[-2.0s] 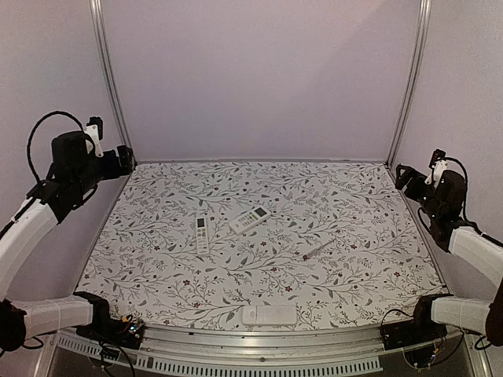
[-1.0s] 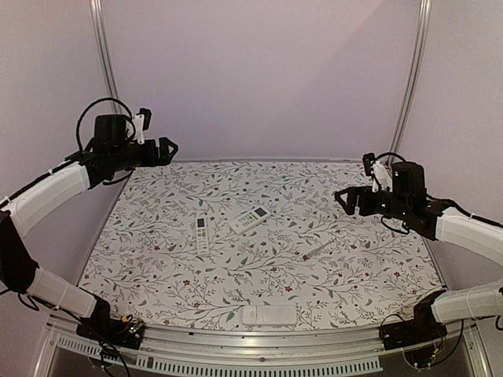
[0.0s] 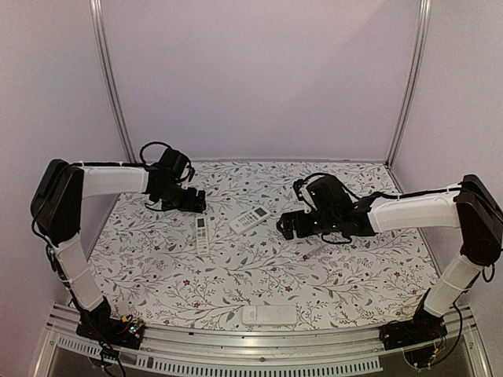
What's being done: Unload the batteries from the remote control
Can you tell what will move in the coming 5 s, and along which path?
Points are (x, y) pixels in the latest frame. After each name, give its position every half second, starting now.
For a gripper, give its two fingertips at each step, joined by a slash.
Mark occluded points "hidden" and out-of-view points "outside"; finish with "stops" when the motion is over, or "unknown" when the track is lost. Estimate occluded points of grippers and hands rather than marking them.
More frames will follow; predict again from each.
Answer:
slim white remote control: (202, 235) (203, 236) (203, 238) (203, 238) (202, 234) (206, 214) (221, 174) (238, 176) (242, 175) (245, 175) (262, 190)
robot's left gripper: (180, 206)/(205, 207) (190, 219)/(210, 220) (197, 223)/(216, 225) (200, 224)/(215, 228) (203, 224)/(212, 227) (206, 199)/(215, 200) (223, 152)/(225, 152) (246, 151)/(245, 154) (248, 149)/(246, 152) (248, 148)/(247, 153) (235, 140)/(246, 140)
robot's right gripper: (278, 226)/(305, 220) (292, 215)/(321, 211) (294, 212)/(323, 210) (295, 212)/(325, 210) (297, 214)/(327, 212) (292, 206)/(318, 204) (271, 205)/(280, 195) (245, 206)/(247, 192) (235, 202)/(237, 191) (235, 197)/(236, 192) (255, 209)/(262, 203)

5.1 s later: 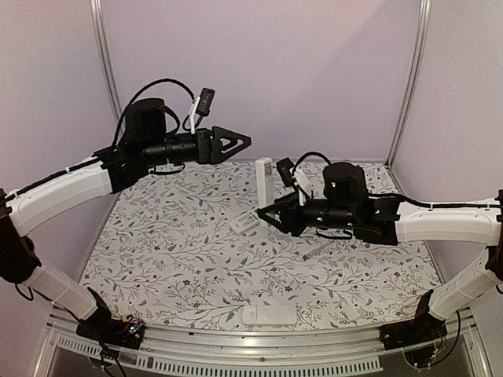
slim white remote control: (265, 192) (275, 212) (272, 220) (268, 225) (265, 225) (255, 207) (250, 190) (250, 187) (250, 189) stops
white battery cover: (268, 211) (281, 227) (279, 234) (274, 238) (272, 240) (267, 223) (267, 206) (266, 203) (266, 205) stops
robot's left gripper: (237, 141)/(249, 142) (246, 187)/(262, 186) (252, 196)/(265, 195) (255, 206)/(262, 206) (257, 207)/(259, 207) (235, 179)/(237, 179) (229, 170)/(229, 171) (233, 173)/(233, 174) (234, 174)/(234, 175) stops
robot's right gripper: (259, 213)/(266, 208) (274, 233)/(282, 227) (272, 234)/(281, 228) (264, 235)/(272, 229) (261, 237)/(275, 228) (264, 209)/(290, 199) (270, 199)/(283, 196) (261, 201)/(272, 200) (256, 199)/(263, 198) (257, 200)/(261, 199) (260, 205)/(263, 203)

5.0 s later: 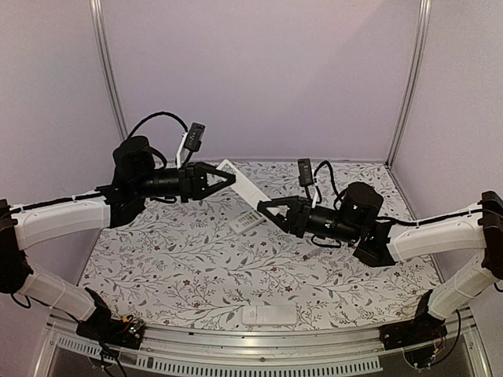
white battery cover: (265, 208) (265, 212) (266, 214) (266, 214) (268, 215) (269, 217) (271, 218) (274, 218) (277, 220) (280, 220) (285, 219)
robot's left gripper: (235, 177)/(235, 178) (237, 181)/(237, 183) (239, 184)/(239, 185) (239, 184)/(239, 185) (239, 184)/(239, 186) (240, 188)/(240, 189) (240, 186)/(240, 187) (240, 183)/(240, 185) (238, 181)/(238, 183) (235, 177)/(236, 179) (231, 173)/(232, 175)
robot's right gripper: (260, 205)/(263, 203) (262, 207)/(265, 204) (259, 199)/(263, 196) (258, 203)/(263, 200) (259, 207)/(261, 205) (260, 212)/(263, 210) (261, 214)/(265, 212) (266, 219)/(271, 216) (269, 220)/(272, 218) (271, 220)/(273, 220) (274, 219)/(274, 219)

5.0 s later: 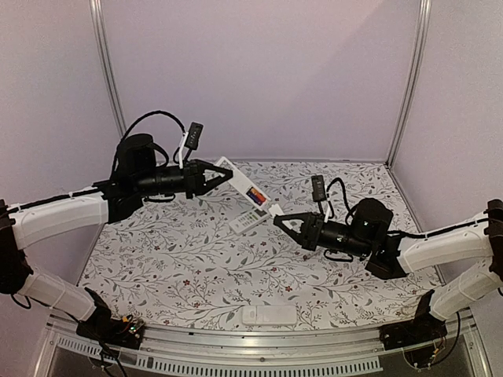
slim white remote control: (244, 184) (219, 173) (196, 197) (203, 216) (208, 221) (218, 239) (223, 252) (222, 254) (220, 258) stops
white battery cover: (285, 219) (308, 203) (322, 208) (310, 226) (297, 242) stops
robot's left gripper: (230, 172)/(231, 173) (208, 163)/(211, 164) (183, 191)/(185, 191) (194, 204)/(196, 204) (199, 210)/(201, 210) (212, 229)/(214, 228) (217, 238)/(220, 237) (213, 239)/(220, 238) (197, 236)/(215, 234) (174, 173)/(196, 169) (164, 158)/(187, 156)
robot's right gripper: (276, 219)/(276, 219) (301, 204)/(301, 204) (323, 207)/(324, 207) (308, 220)/(310, 220) (305, 224)/(308, 224) (303, 220)/(314, 220) (299, 249)/(318, 250) (301, 248)/(320, 249) (305, 246)/(325, 249) (307, 245)/(325, 247) (305, 251)/(323, 251)

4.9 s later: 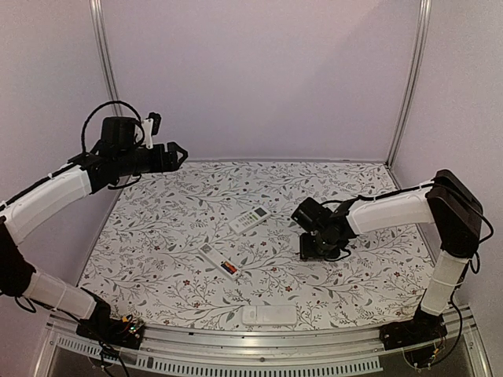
thin clear-handled screwdriver: (317, 251) (313, 251) (318, 251) (318, 245) (294, 213) (267, 219) (263, 225) (259, 230) (259, 222) (260, 211) (262, 191)
robot's left gripper: (164, 156)/(187, 154) (164, 158)/(187, 156) (164, 159)/(187, 157) (175, 163)/(197, 163) (219, 177)/(230, 185) (236, 189)/(237, 200) (244, 200)/(242, 208) (245, 206)/(243, 211) (245, 210)/(245, 210) (244, 199)/(244, 199) (238, 170)/(238, 170)
robot's right gripper: (304, 252)/(323, 252) (309, 251)/(322, 251) (319, 255)/(323, 256) (321, 250)/(324, 251) (296, 222)/(297, 222) (272, 231)/(273, 230) (265, 240)/(265, 239) (263, 239)/(263, 238) (264, 239)/(263, 238) (272, 224)/(271, 219) (280, 202)/(281, 198)

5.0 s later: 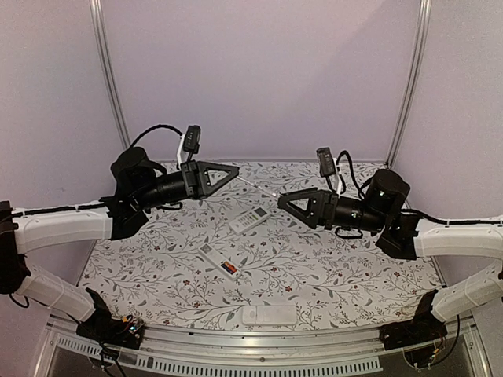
slim white remote control: (219, 262) (219, 262) (219, 262) (219, 262) (219, 262) (219, 262) (219, 262) (219, 262) (219, 262) (222, 266) (225, 272)
thin clear-handled screwdriver: (263, 189) (262, 190) (261, 191) (261, 193) (269, 194) (278, 222) (284, 246) stops
robot's left gripper: (237, 171)/(237, 171) (232, 170)/(232, 170) (233, 173)/(233, 173) (233, 174)/(233, 174) (205, 196)/(220, 186) (190, 234)/(212, 227) (191, 240)/(215, 236) (208, 228)/(230, 226) (211, 237)/(233, 236) (208, 251)/(230, 251) (212, 267)/(233, 270)
robot's right gripper: (279, 202)/(281, 198) (271, 199)/(273, 197) (263, 198)/(265, 196) (263, 196)/(264, 195) (277, 201)/(278, 201) (290, 236)/(292, 236) (291, 250)/(293, 250) stops

